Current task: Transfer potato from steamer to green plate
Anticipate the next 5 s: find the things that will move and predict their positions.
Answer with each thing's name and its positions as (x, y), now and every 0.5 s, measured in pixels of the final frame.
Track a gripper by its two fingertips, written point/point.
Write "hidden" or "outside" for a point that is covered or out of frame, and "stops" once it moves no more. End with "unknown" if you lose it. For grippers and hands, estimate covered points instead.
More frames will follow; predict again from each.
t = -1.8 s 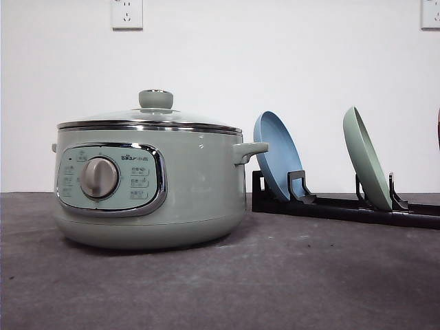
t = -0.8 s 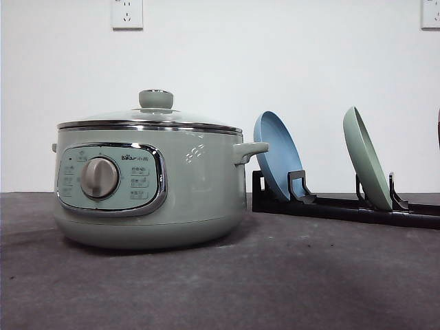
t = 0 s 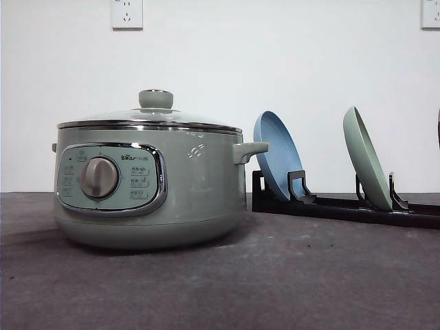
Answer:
green plate: (367, 158) (367, 158) (367, 158) (367, 158) (367, 158) (367, 158) (364, 130) (365, 77) (379, 49) (389, 147) (379, 242)
right gripper: outside outside outside (320, 38)/(373, 71) (322, 75)/(369, 97) (332, 107)/(357, 114) (340, 88)/(346, 86) (337, 43)/(343, 41) outside (360, 161)/(368, 153) (344, 256)/(350, 246)

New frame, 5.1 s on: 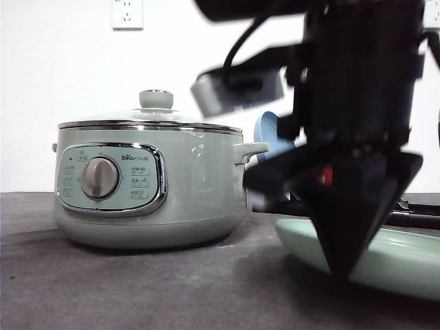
green plate: (377, 260) (385, 274) stops
glass steamer lid: (151, 117) (151, 117) (151, 117) (151, 117) (151, 117) (151, 117) (151, 117) (151, 117) (151, 109) (151, 73) (141, 45)
left gripper: outside outside outside outside outside (105, 63)/(161, 40) (133, 99)/(183, 88) (139, 102)/(178, 97) (142, 97)/(174, 96) (139, 54)/(173, 53) (128, 25)/(163, 23)
right gripper: (340, 280)/(346, 269) (317, 252)/(351, 237) (311, 87)/(374, 113) outside outside outside outside outside outside outside outside

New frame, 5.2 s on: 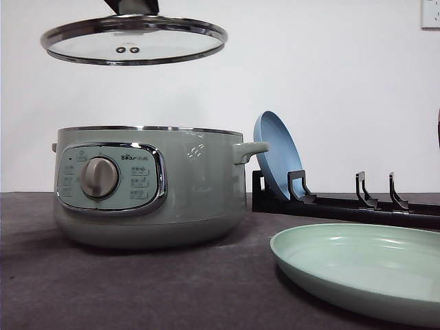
glass steamer lid: (134, 37) (60, 45) (3, 51) (1, 52) (1, 52) (2, 52) (3, 54) stops
brown potato: hidden hidden hidden hidden hidden hidden hidden hidden (256, 41) (375, 0) (415, 195)
left gripper: (122, 16)/(156, 14) (54, 26)/(83, 25) (0, 32)/(16, 31) (0, 32)/(12, 31) (0, 32)/(12, 31) (0, 33)/(12, 32) (0, 35)/(14, 34) stops
right gripper: outside outside outside (321, 8)/(359, 17) (153, 48)/(199, 82) (129, 140)/(172, 151) (131, 176)/(169, 180) (152, 129)/(181, 127) outside outside (399, 214)/(428, 205)

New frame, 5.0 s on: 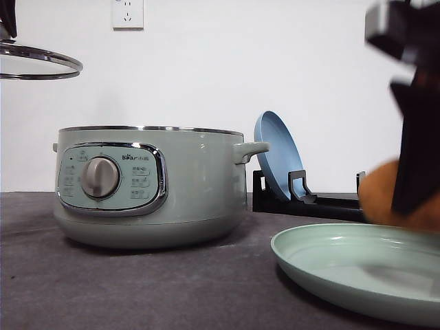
glass steamer lid: (3, 57) (3, 57) (3, 57) (5, 57) (14, 57) (55, 52) (108, 43) (126, 56) (133, 93) (146, 101) (151, 115)
brown potato: (415, 195) (400, 247) (401, 253) stops
left gripper: (0, 39)/(14, 37) (0, 39)/(14, 37) (0, 39)/(14, 37) (0, 39)/(16, 37) (7, 37)/(28, 37) (45, 31)/(77, 33) (96, 21)/(134, 21) (115, 33)/(153, 32) (124, 71)/(161, 72) (136, 80)/(170, 79) (142, 102)/(175, 100)
right gripper: (399, 214)/(428, 205) (376, 265)/(407, 252) (353, 229)/(417, 228) outside outside outside outside outside outside outside outside

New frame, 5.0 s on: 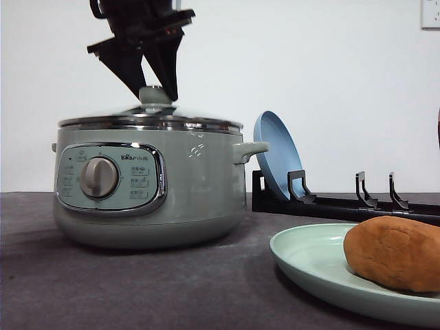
left gripper: (142, 102)/(175, 100) (143, 104)/(176, 103) (144, 105)/(176, 105) (141, 103)/(177, 101) (134, 93)/(184, 85) outside outside outside outside outside outside

